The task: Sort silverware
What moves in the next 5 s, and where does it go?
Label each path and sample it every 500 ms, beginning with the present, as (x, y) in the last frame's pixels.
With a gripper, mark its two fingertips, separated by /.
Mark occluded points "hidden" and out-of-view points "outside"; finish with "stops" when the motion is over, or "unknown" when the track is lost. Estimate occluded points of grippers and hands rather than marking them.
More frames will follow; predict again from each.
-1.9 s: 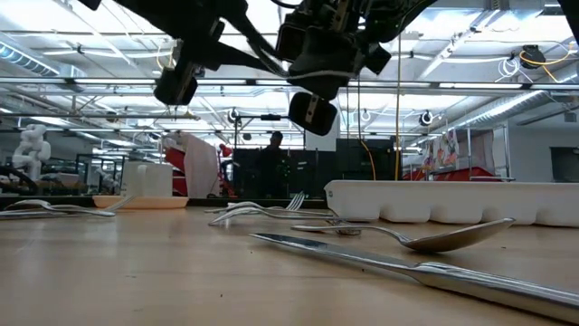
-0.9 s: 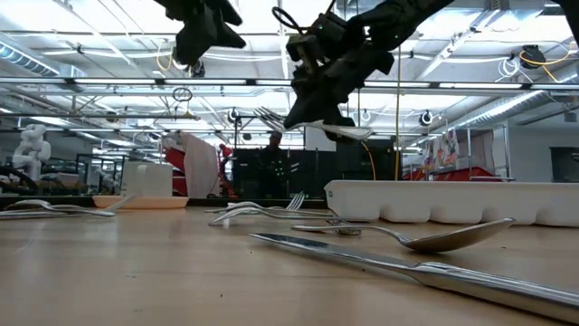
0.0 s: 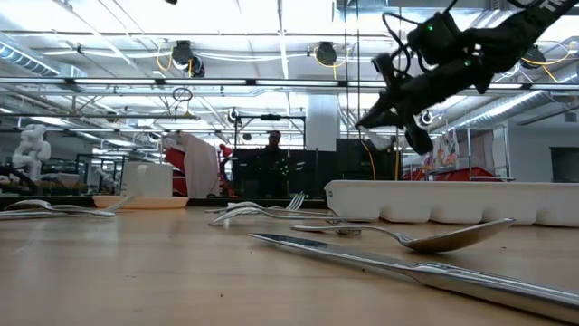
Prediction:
silver fork: (369, 134) (387, 160) (391, 164) (384, 171) (376, 177) (374, 187) hidden hidden hidden hidden hidden
robot's left gripper: outside (243, 9)/outside (244, 15)/(249, 5) (243, 21)/(247, 12) (239, 31)/(242, 24) (236, 36)/(239, 31) (234, 39)/(237, 34) (234, 39)/(238, 34) (235, 41)/(238, 36) (237, 47)/(242, 43) (237, 47)/(242, 43)
robot's right gripper: (354, 127)/(354, 127) (375, 150)/(375, 150) (381, 155)/(381, 155) (373, 153)/(373, 153) (381, 171)/(381, 171) (366, 194)/(366, 194) (370, 197)/(373, 200) (373, 172)/(382, 180) (421, 145)/(421, 145) (460, 153)/(460, 153) (523, 184)/(523, 184)

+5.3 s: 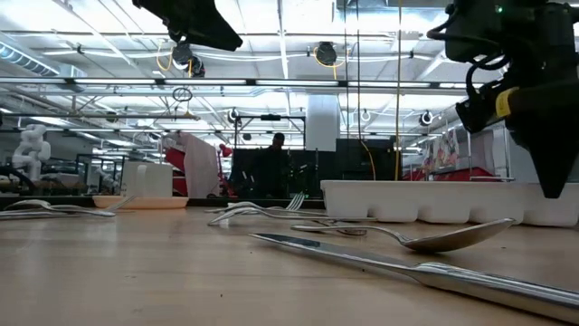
silver fork: (92, 207) (92, 207) (92, 207) (92, 207) (92, 207) (92, 207) (92, 207) (92, 207) (92, 207) (96, 207) (111, 199)
robot's left gripper: (237, 47)/(242, 43) (237, 48)/(242, 44) (225, 86)/(235, 79) (183, 158)/(197, 151) (131, 149)/(143, 147) (142, 169)/(150, 165) (125, 178)/(142, 175) (87, 178)/(104, 179) (75, 190)/(91, 194) (69, 212)/(80, 218) (77, 219)/(78, 220)
robot's right gripper: (553, 200)/(553, 200) (563, 199)/(563, 199) (521, 139)/(521, 139) (522, 127)/(522, 133) (503, 128)/(503, 132) (501, 127)/(501, 131) stops

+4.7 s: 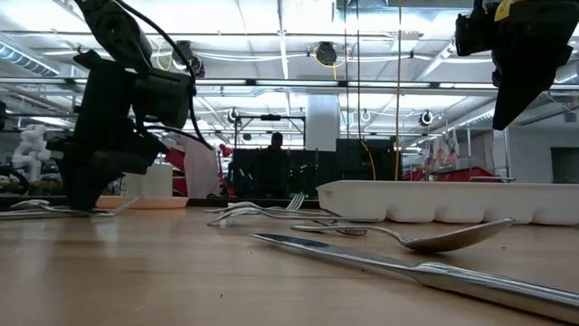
silver fork: (98, 207) (120, 193) (142, 180) (179, 156) (270, 127) (331, 130) (368, 143) (377, 160) (376, 172) (369, 177) hidden
silver fork: (62, 210) (68, 211) (73, 211) stops
robot's left gripper: (74, 219)/(78, 222) (93, 213)/(94, 214) (142, 194)/(143, 195) (192, 152)/(194, 152) (276, 118)/(277, 117) (333, 124)/(334, 123) (365, 140)/(367, 139) (374, 155)/(376, 154) (381, 181)/(382, 180) (376, 190)/(378, 189) (378, 198)/(380, 197)
robot's right gripper: (498, 126)/(498, 130) (497, 125)/(497, 130) (492, 123)/(492, 128) (483, 121)/(485, 126) (480, 120)/(485, 126) (507, 105)/(516, 116) (543, 87)/(551, 102) (540, 84)/(547, 99) (538, 85)/(545, 99) (532, 83)/(538, 98) (532, 81)/(537, 96)

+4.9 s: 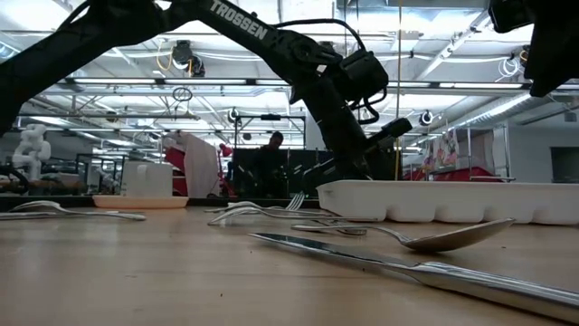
silver spoon: (407, 236) (407, 236) (407, 236) (407, 236) (407, 236) (407, 236) (405, 237) (398, 237) (372, 194) (337, 129) hidden
robot's left gripper: (378, 198)/(380, 197) (378, 199)/(387, 194) (374, 196)/(389, 187) (349, 129)/(362, 120) (251, 89)/(252, 83) (179, 58)/(175, 50) outside outside outside outside outside
robot's right gripper: (532, 81)/(537, 96) (530, 76)/(534, 92) (528, 76)/(531, 92) (520, 79)/(523, 94) (520, 86)/(521, 99) (473, 140)/(475, 159) (480, 196)/(494, 219) (474, 236)/(494, 257) (463, 240)/(464, 241) (478, 25)/(478, 25) (467, 26)/(467, 26)

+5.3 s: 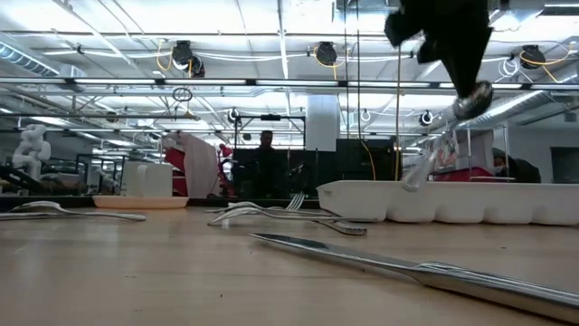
silver spoon: (447, 134) (465, 149) (462, 152) (460, 169) hidden hidden hidden hidden hidden hidden hidden
robot's left gripper: outside outside outside (124, 29)/(125, 26) (124, 43)/(127, 42) (125, 43)/(128, 42) (125, 43)/(128, 42) (125, 43)/(128, 42) (126, 43)/(129, 42) (127, 42)/(130, 41) (139, 41)/(144, 38)
robot's right gripper: (470, 97)/(470, 97) (467, 121)/(467, 121) (460, 132)/(460, 132) (463, 159)/(462, 159) (455, 172)/(455, 172) (435, 179)/(435, 179) (421, 185)/(421, 185) (433, 194)/(433, 194) (433, 195)/(429, 196) (422, 185)/(414, 185) (326, 77)/(324, 84)

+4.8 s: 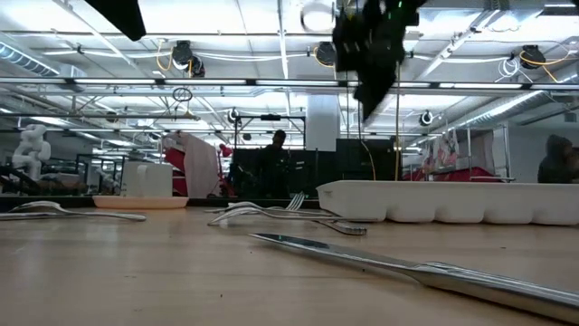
silver fork: (291, 216) (291, 216) (291, 216) (291, 216) (291, 216) (292, 211) (295, 138) (312, 45) (359, 59) (406, 74) (434, 116)
robot's left gripper: (137, 42)/(142, 39) (133, 38)/(137, 34) (93, 22)/(92, 14) (76, 13)/(72, 2) (76, 13)/(72, 2) (79, 12)/(75, 1) (80, 12)/(76, 1) (88, 8)/outside (99, 13)/(99, 3) (115, 18)/(117, 10) (126, 28)/(131, 22)
robot's right gripper: (364, 120)/(362, 124) (288, 99)/(285, 106) (257, 185)/(261, 187) (243, 195)/(245, 191) (243, 230)/(245, 218) (248, 224)/(248, 224) (239, 133)/(239, 133) (277, 12)/(277, 12) outside (396, 44)/(396, 44) (414, 121)/(414, 121)

